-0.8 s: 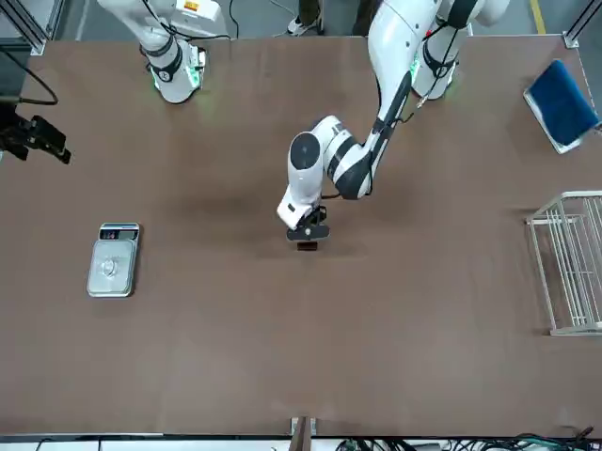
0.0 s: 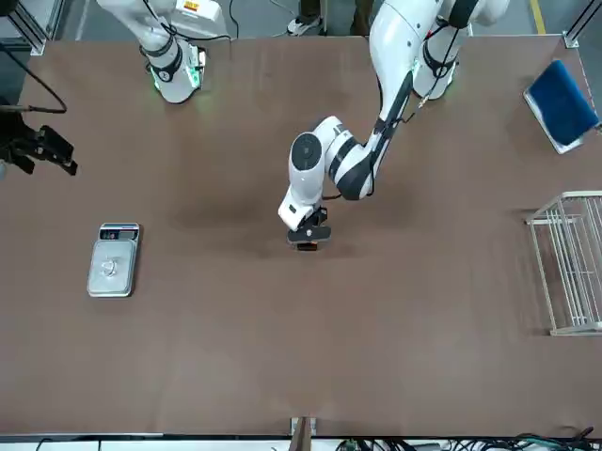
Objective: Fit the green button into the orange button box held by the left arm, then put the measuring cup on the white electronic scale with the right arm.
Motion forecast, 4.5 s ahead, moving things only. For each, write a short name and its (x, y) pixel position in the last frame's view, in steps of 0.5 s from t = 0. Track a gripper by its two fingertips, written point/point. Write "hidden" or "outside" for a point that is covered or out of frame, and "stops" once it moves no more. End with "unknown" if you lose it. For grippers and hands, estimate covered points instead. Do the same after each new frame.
left gripper: (76, 165)/(73, 174) (69, 174)/(66, 182) (68, 181)/(65, 190) (68, 189)/(65, 197) (71, 194)/(68, 202) (72, 195)/(69, 204) (72, 195)/(68, 204) (71, 196)/(68, 204) (73, 198)/(70, 207) (75, 199)/(71, 208)
right gripper: (297, 229)/(319, 232) (297, 229)/(319, 232) (297, 229)/(319, 232) (297, 229)/(319, 232) (295, 227)/(321, 230) (303, 225)/(330, 228) (343, 229)/(366, 233) (396, 222)/(407, 230) (463, 194)/(465, 208) (497, 173)/(498, 190)

